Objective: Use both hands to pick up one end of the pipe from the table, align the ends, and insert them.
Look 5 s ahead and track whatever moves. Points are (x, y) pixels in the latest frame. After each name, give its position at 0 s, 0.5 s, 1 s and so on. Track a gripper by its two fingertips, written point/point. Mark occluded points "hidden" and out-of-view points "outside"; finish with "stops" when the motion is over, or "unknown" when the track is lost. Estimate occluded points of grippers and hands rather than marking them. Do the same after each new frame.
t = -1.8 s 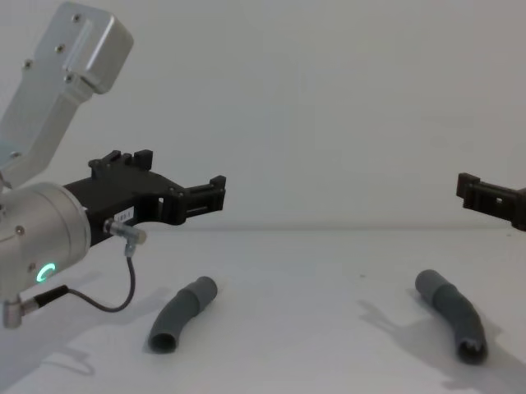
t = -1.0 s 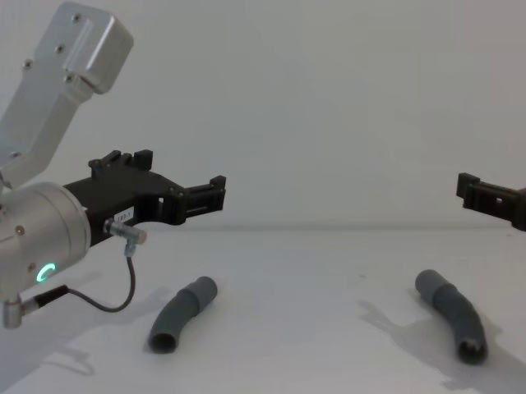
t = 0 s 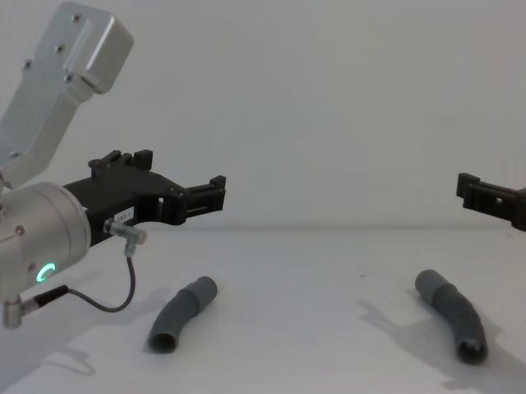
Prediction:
robot's left gripper: (151, 156)/(219, 184) (151, 156)/(219, 184) (151, 157)/(219, 184) (152, 170)/(220, 193) (154, 209)/(219, 230) (159, 258)/(222, 278) (148, 275)/(213, 293) (154, 290)/(219, 303) (165, 289)/(229, 301) (172, 289)/(229, 300) (187, 292)/(214, 297)

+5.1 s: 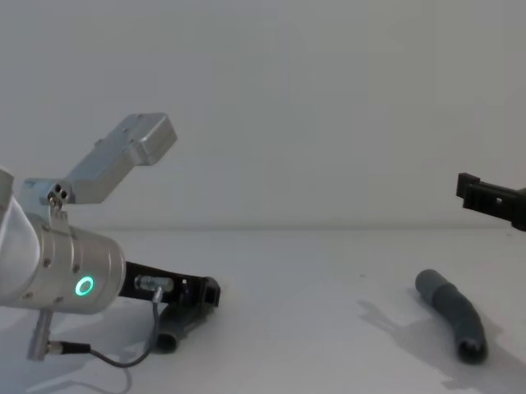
gray corrugated pipe with white connector: (186, 310) (188, 308) (190, 306) (192, 304) (212, 272) (231, 240) (241, 221) (235, 215) (229, 211) stops
robot's left gripper: (189, 292)/(212, 296) (190, 292)/(212, 296) (190, 292)/(212, 296) (198, 284)/(220, 289) (224, 252)/(243, 258) (251, 220)/(268, 229) (269, 201)/(281, 214) (263, 198)/(270, 215) (259, 193)/(264, 211) stops
robot's right gripper: (460, 180)/outside (460, 180)/outside (460, 180)/outside (460, 180)/outside (460, 180)/outside (460, 180)/outside (460, 180)/outside (461, 180)/outside (459, 180)/outside (437, 201)/(505, 187) (418, 225)/(480, 212)

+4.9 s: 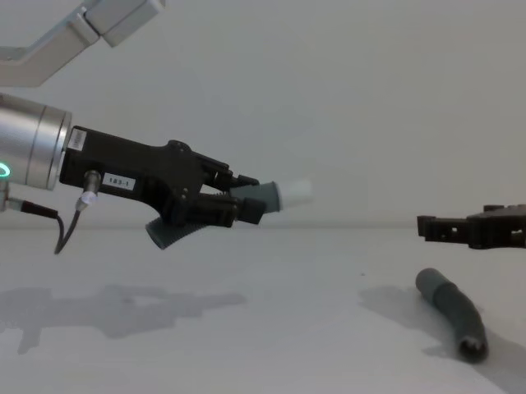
robot's right gripper: (421, 223)/(484, 210) (415, 230)/(477, 217) (416, 246)/(481, 228) (407, 266)/(471, 246) (411, 280)/(474, 264) (409, 289)/(470, 275) (406, 292)/(466, 277) (410, 301)/(470, 285) (413, 300)/(465, 285) (427, 296)/(452, 289) (433, 293)/(448, 288)

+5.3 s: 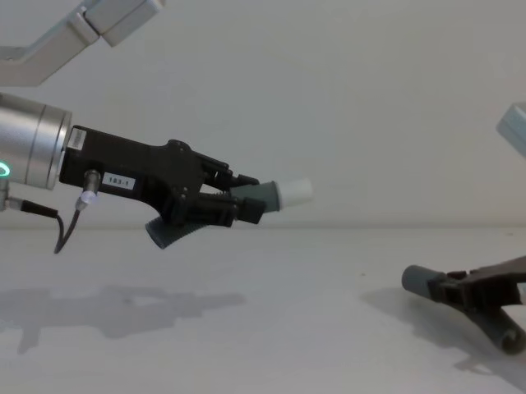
gray corrugated pipe with plain cuff: (467, 305) (471, 277) (473, 238) (467, 205) (452, 189) (430, 183) (410, 181) (398, 182) (391, 181) stops
robot's right gripper: (433, 285)/(446, 279) (432, 261)/(442, 251) (432, 228)/(439, 215) (429, 200)/(431, 183) (418, 190)/(416, 171) (396, 190)/(391, 170) (377, 186)/(372, 167) (366, 188)/(360, 169) (358, 186)/(353, 167) stops

